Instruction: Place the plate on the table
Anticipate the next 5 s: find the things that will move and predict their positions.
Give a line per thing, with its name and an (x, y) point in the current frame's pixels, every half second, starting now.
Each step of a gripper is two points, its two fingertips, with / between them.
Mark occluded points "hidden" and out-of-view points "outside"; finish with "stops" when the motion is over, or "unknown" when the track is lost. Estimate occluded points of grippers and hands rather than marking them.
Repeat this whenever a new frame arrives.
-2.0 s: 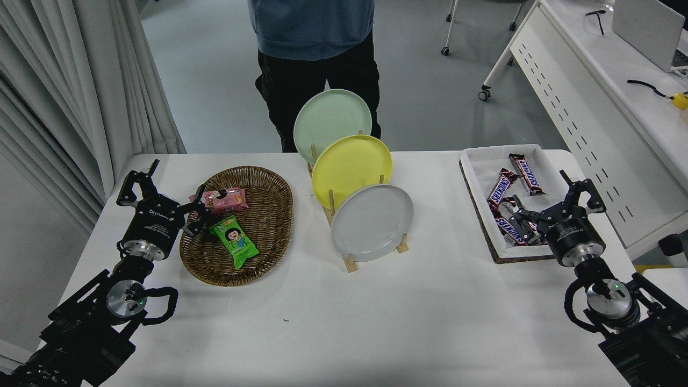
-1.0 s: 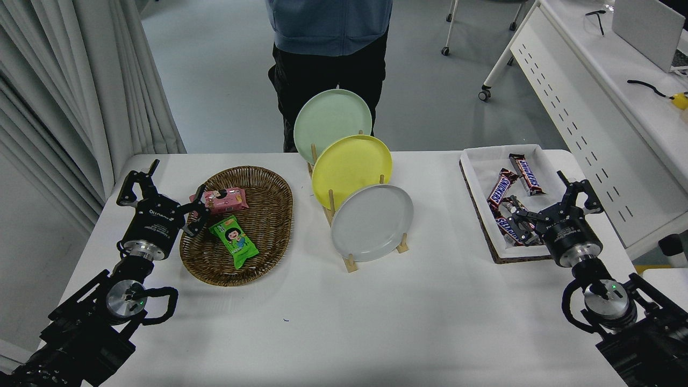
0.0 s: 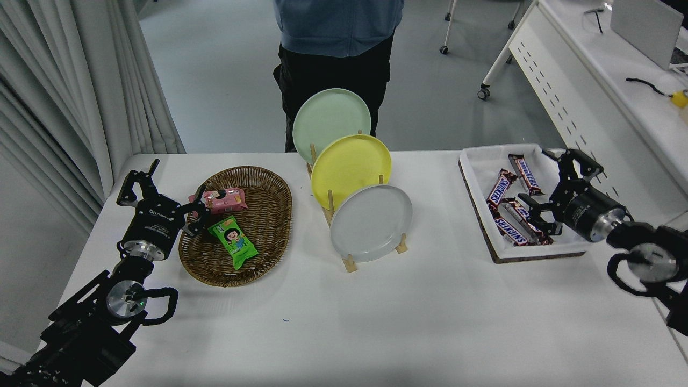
robot's right gripper: (549, 150)/(526, 189) (530, 148)/(523, 191) (521, 139)/(518, 186) (488, 146)/(486, 192) (433, 146)/(435, 193) (391, 160)/(394, 206) (379, 155)/(380, 200) (373, 158)/(371, 195) (374, 161)/(373, 187) (372, 171)/(371, 191) (374, 171)/(373, 186)

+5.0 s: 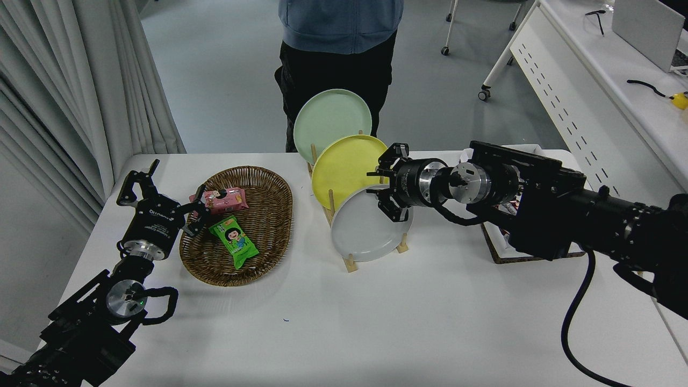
grey plate: (372, 223) (372, 223) (372, 223) (372, 223) (371, 223) (369, 221) (370, 201) (363, 124) (343, 80) (329, 134) (344, 243)
robot's right gripper: (374, 171)/(373, 186) (379, 173)/(379, 184) (380, 174)/(379, 185) (377, 178)/(377, 184) (378, 179)/(378, 182) (378, 177)/(378, 177) (382, 161)/(382, 161) (379, 67)/(379, 67) (369, 18)/(369, 18) (353, 100)/(353, 100) (376, 196)/(376, 196)

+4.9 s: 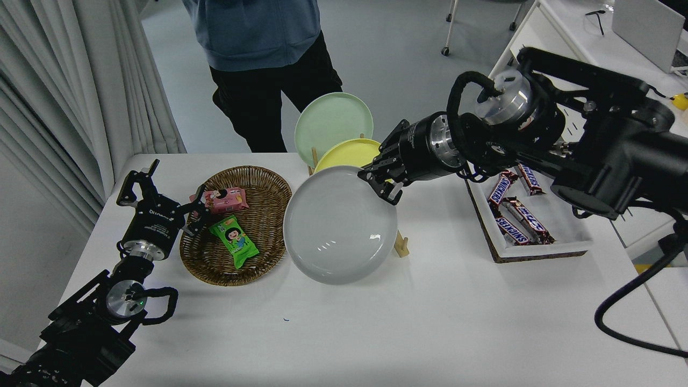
grey plate: (340, 225) (359, 300) (347, 317) (338, 332) (337, 335) (343, 331) stops
robot's right gripper: (368, 173)/(368, 173) (388, 253)/(388, 253) (383, 283)/(383, 283) (376, 308)/(376, 308) (376, 314)/(376, 314) (384, 309)/(384, 309) (390, 306)/(390, 306) (397, 301)/(384, 308) (406, 294)/(377, 312) (384, 289)/(358, 311) (369, 233)/(347, 263)

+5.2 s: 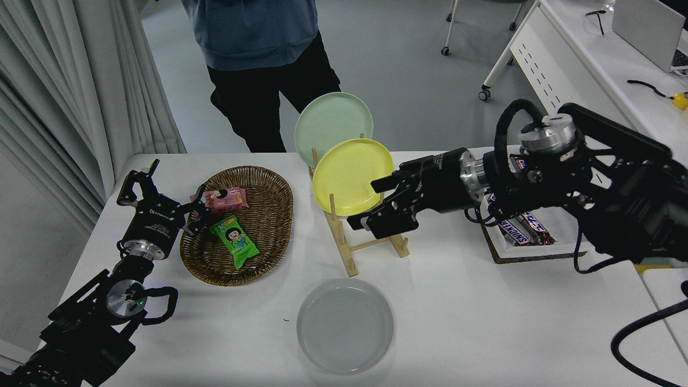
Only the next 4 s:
robot's right gripper: (377, 190)/(354, 222) (403, 61)/(374, 104) outside/(474, 3) (575, 41)/(521, 75) (574, 127)/(524, 149) (579, 168)/(532, 183) (544, 169)/(501, 187) (506, 185)/(466, 205) (524, 178)/(481, 196)

